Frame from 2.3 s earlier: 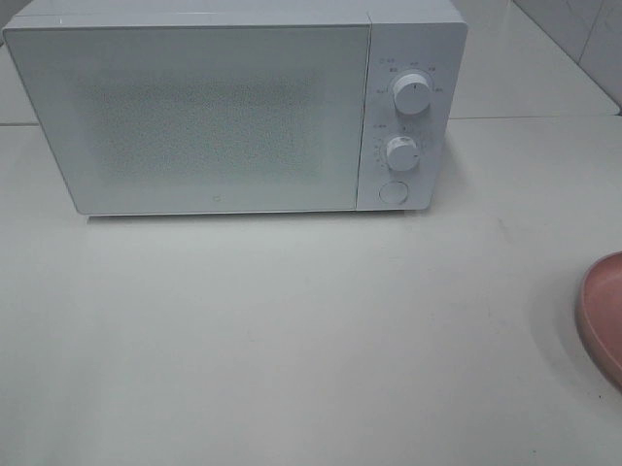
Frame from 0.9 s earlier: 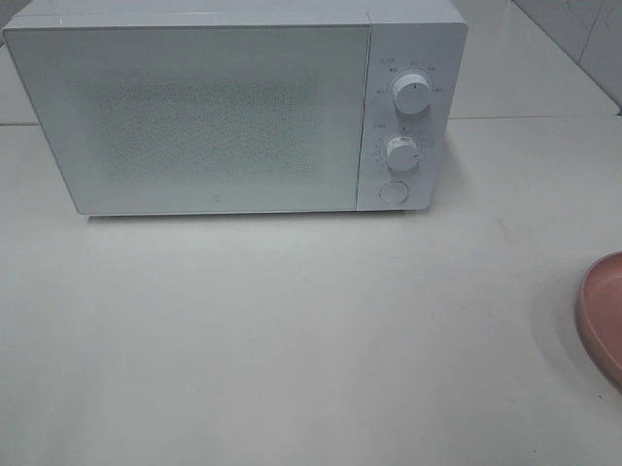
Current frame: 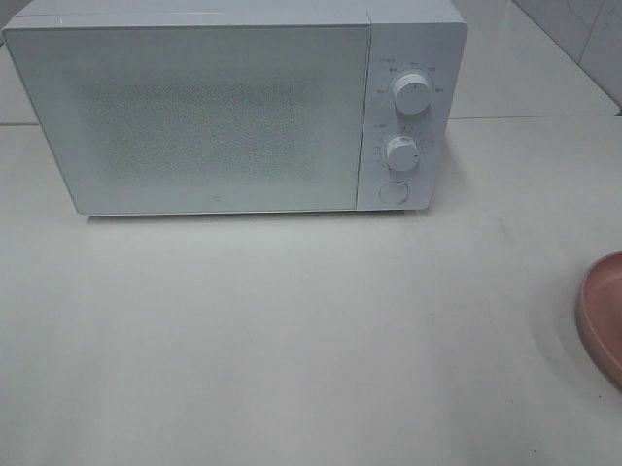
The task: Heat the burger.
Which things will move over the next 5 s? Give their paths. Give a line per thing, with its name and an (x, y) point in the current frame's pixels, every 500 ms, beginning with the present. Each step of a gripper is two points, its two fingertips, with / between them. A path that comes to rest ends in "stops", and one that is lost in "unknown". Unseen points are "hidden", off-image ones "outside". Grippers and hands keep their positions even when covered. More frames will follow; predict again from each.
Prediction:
black robot gripper: outside outside (587, 173)/(597, 126) (547, 193)/(561, 154) (497, 218)/(516, 188) (447, 243)/(472, 222) (472, 249)/(479, 235) (472, 238)/(472, 227) (450, 223)/(450, 214) (425, 214)/(425, 206) (408, 206)/(408, 199)

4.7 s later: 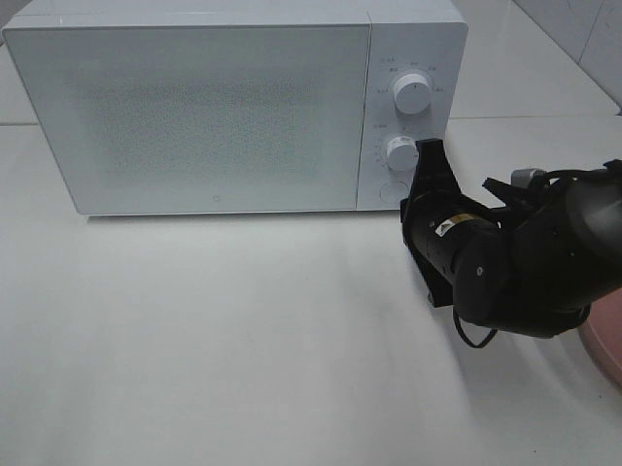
white microwave door: (198, 118) (198, 118) (198, 118) (198, 118) (198, 118) (198, 118) (193, 133) (181, 171) (107, 221) (64, 243) (64, 243)
black robot gripper: (415, 210)/(415, 203) (404, 203)/(404, 196) (403, 198)/(403, 191) (399, 197)/(399, 190) (397, 197)/(397, 190) (394, 196)/(394, 190) (392, 196)/(392, 189) (392, 195)/(392, 188) (392, 195)/(392, 188) (395, 194)/(395, 187) (392, 211)/(392, 203)

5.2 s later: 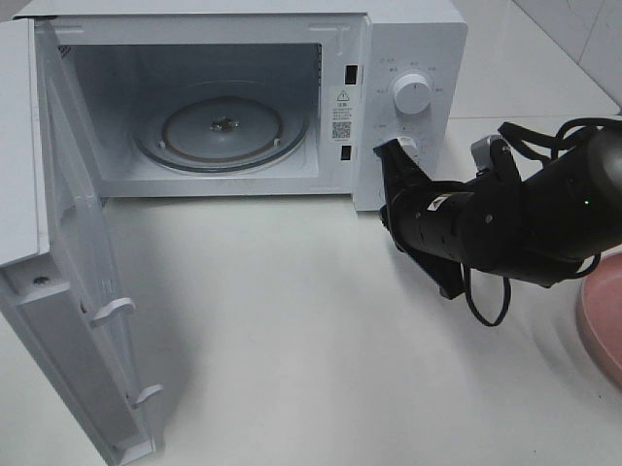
black robot gripper: (391, 217)/(391, 209) (415, 241)/(427, 234) (440, 265)/(464, 259) (503, 285)/(548, 275) (532, 304)/(582, 289) (555, 324)/(607, 304) (551, 344)/(610, 321) (546, 358)/(610, 333) (568, 359)/(602, 343) (585, 356)/(597, 347) (593, 357)/(604, 347)

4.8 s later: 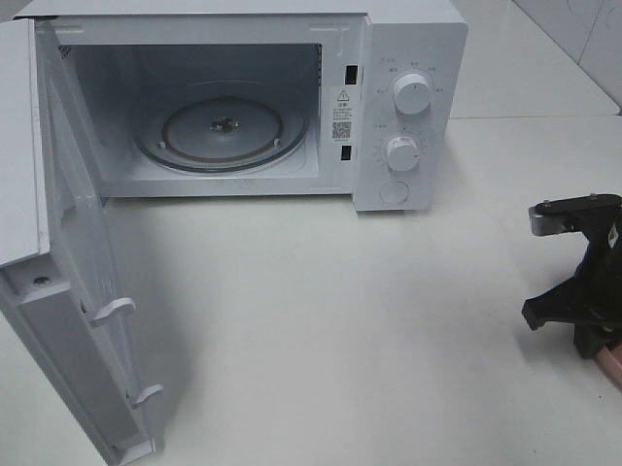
pink plate: (614, 318) (618, 316) hidden hidden hidden (620, 285) (619, 284) (612, 284) (601, 274) (549, 266) (502, 253)
burger: hidden hidden hidden hidden hidden hidden hidden hidden hidden (589, 229) (535, 210)
black robot gripper: (586, 355)/(598, 346) (603, 359)/(613, 349) (612, 352)/(620, 342) (615, 342)/(620, 333) (615, 343)/(620, 333) (615, 348)/(620, 337) (612, 354)/(617, 341) (606, 359)/(610, 344) (599, 353)/(603, 338) (568, 344)/(571, 328) (534, 332)/(536, 317)

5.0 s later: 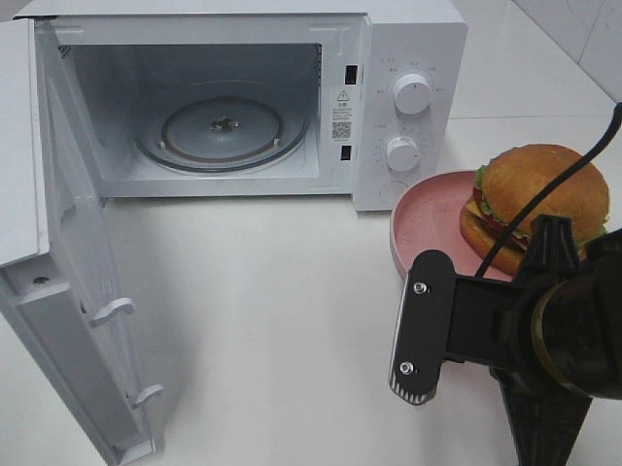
pink plate: (502, 253) (436, 243) (382, 258) (376, 254) (358, 245) (362, 243) (348, 243) (342, 241) (309, 234) (268, 210) (236, 185)
burger: (535, 210) (451, 191) (382, 193) (370, 194) (353, 187) (355, 186) (338, 186) (333, 184) (304, 178) (270, 156) (245, 132)
black robot gripper: (534, 332)/(536, 317) (484, 319)/(487, 304) (446, 327)/(449, 312) (446, 317)/(449, 301) (435, 300)/(438, 285) (447, 292)/(450, 277) (441, 289)/(444, 275) (433, 287)/(436, 273) (391, 278)/(394, 264) (337, 249)/(340, 235) (295, 218)/(298, 206)

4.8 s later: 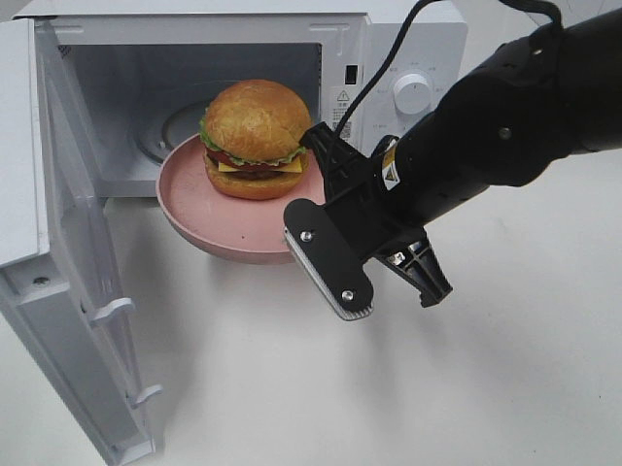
pink plate: (249, 194) (218, 171) (208, 166) (207, 152) (206, 138) (198, 130) (202, 119) (198, 114) (196, 122) (194, 128) (194, 128)
burger: (256, 140) (230, 121) (219, 118) (219, 106) (220, 94) (213, 85) (220, 77) (218, 76) (208, 84) (202, 90) (201, 90)
black robot gripper: (311, 228)/(314, 216) (270, 204)/(273, 192) (255, 199)/(258, 187) (244, 185)/(247, 174) (234, 172)/(236, 161) (222, 161)/(224, 151) (222, 151)/(224, 141) (218, 146)/(220, 137) (216, 150)/(218, 139) (218, 159)/(218, 137) (229, 174)/(224, 127)

